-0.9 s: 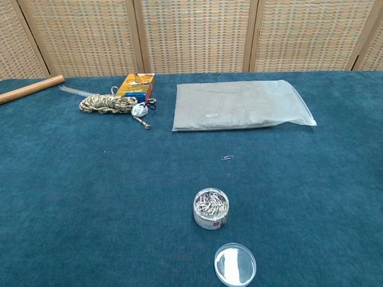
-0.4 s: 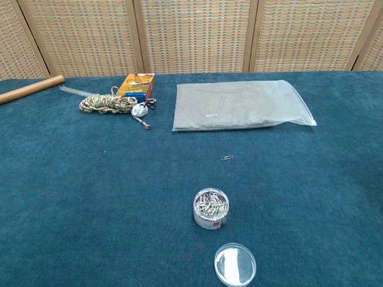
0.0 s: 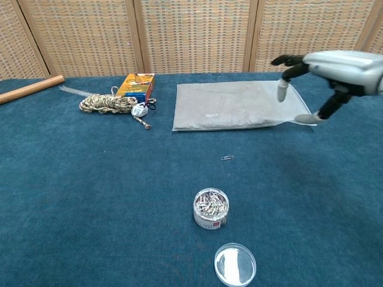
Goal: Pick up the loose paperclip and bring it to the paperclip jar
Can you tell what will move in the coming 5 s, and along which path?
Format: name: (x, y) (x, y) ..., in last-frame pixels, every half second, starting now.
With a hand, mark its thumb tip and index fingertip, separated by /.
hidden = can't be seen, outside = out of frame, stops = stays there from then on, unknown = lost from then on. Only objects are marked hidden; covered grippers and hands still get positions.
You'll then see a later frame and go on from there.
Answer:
silver paperclip: (227, 158) (227, 158) (227, 158) (227, 158) (227, 158) (227, 157) (227, 153) (217, 153) (200, 179) (200, 191) (205, 197)
five-fingered robot hand: (296, 118)/(281, 100) (251, 142)/(243, 132) (232, 156)/(228, 149) (226, 157)/(222, 152) (224, 159)/(221, 156) (223, 160)/(222, 158) (223, 156)/(222, 155) (214, 157)/(211, 156) (196, 184)/(194, 183) (197, 197)/(194, 196) (204, 189)/(193, 183)

